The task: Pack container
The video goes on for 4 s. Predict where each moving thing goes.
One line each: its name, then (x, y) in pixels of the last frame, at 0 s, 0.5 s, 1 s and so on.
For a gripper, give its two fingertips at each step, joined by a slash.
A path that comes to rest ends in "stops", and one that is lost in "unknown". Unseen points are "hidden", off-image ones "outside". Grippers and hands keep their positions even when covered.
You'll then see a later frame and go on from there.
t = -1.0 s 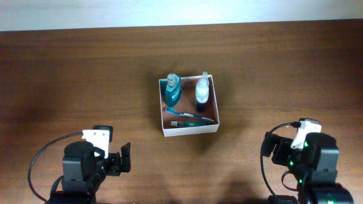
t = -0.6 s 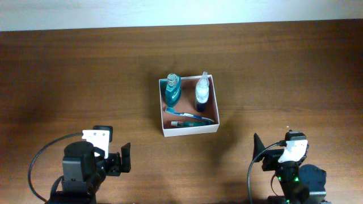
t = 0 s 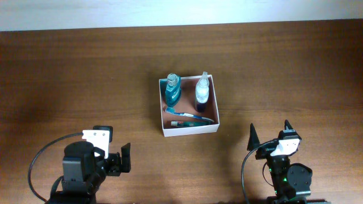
robot's left gripper: (98, 144)/(128, 145) (98, 144)/(128, 145) (97, 148)/(127, 150) (89, 127)/(121, 127) (92, 129)/(124, 130) stops

